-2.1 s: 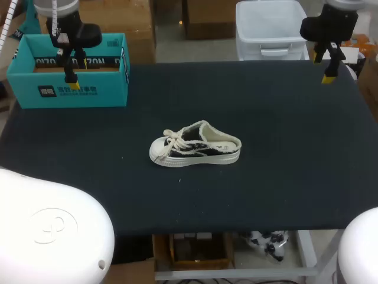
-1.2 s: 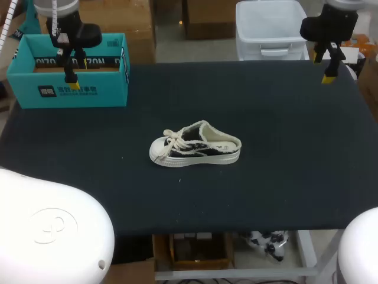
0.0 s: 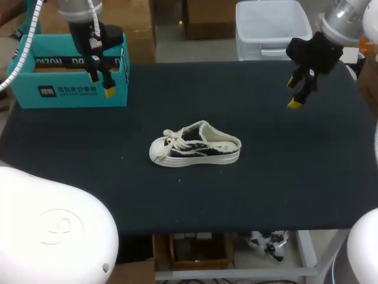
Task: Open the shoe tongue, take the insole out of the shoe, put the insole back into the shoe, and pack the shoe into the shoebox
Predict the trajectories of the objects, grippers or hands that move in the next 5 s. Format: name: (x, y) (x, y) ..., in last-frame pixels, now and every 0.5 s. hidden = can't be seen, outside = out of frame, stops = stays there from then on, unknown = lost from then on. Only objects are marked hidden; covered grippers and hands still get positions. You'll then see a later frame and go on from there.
robot's left gripper: (103, 84) (111, 93) (117, 95) (137, 101) (150, 107) (157, 111) (159, 113) (156, 113) (155, 114) (165, 115) (182, 118)
robot's right gripper: (292, 93) (272, 109) (270, 108) (256, 127) (248, 137) (247, 141) (242, 146) (235, 147) (231, 149) stops

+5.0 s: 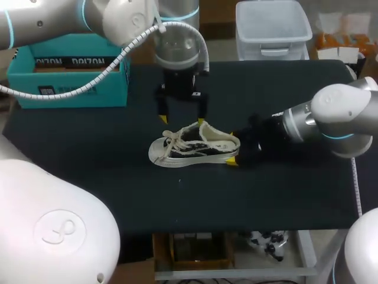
robot's left gripper: (182, 118) (195, 122) (200, 126) (198, 128) (184, 122) (165, 127) (166, 131) (174, 114) (188, 104) (189, 108) (199, 119)

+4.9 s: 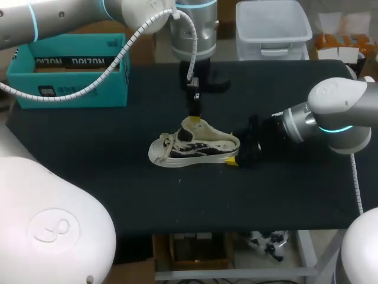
robot's left gripper: (197, 116) (200, 128) (201, 139) (199, 146) (198, 153) (199, 153) (199, 152) (200, 151) (201, 149) (204, 144) (206, 142)

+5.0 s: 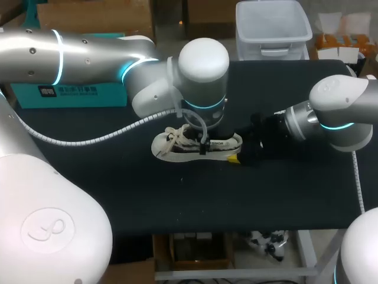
blue and white insole: (201, 145) (201, 143) (204, 138) (210, 133) (218, 124) (220, 113) (198, 106) (165, 112) (146, 120) (140, 125) (146, 121)
robot's left gripper: (206, 142) (208, 131) (208, 128) (213, 119) (220, 111) (218, 100) (195, 93) (157, 100) (138, 109) (133, 114) (137, 114)
robot's right gripper: (231, 148) (231, 148) (230, 149) (230, 149) (234, 148) (250, 136) (243, 117) (219, 117) (206, 123) (201, 126) (201, 126)

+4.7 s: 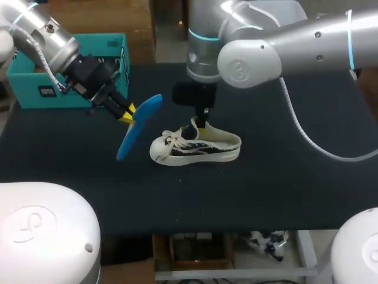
black and white canvas shoe: (196, 144) (196, 143) (196, 141) (196, 139) (199, 140) (203, 141) stops
blue and white insole: (139, 126) (151, 117) (162, 108) (174, 99) (171, 102) (167, 104) (175, 112) (188, 118) (192, 114) (191, 114) (193, 111)
robot's left gripper: (133, 115) (143, 107) (164, 89) (171, 86) (166, 87) (164, 91) (171, 99) (183, 105) (189, 99) (186, 101) (190, 99)
robot's right gripper: (201, 127) (206, 123) (212, 121) (209, 127) (213, 128) (216, 127) (231, 127) (240, 124) (252, 134) (257, 133) (257, 132)

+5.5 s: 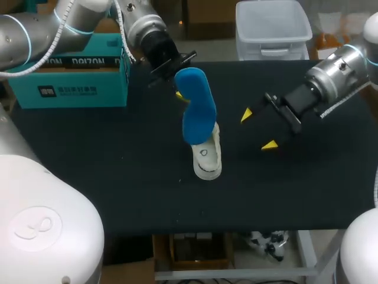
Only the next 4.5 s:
blue and white insole: (197, 106) (195, 120) (196, 131) (201, 139) (206, 143) (209, 145) (211, 146) (212, 147) (217, 152) (221, 157)
robot's left gripper: (192, 94) (188, 105) (193, 123) (198, 128) (203, 132) (206, 135) (207, 137) (209, 137) (205, 132) (189, 113)
robot's right gripper: (256, 135) (255, 135) (247, 136) (239, 142) (232, 141) (227, 141) (225, 142) (224, 143) (224, 144) (228, 149)

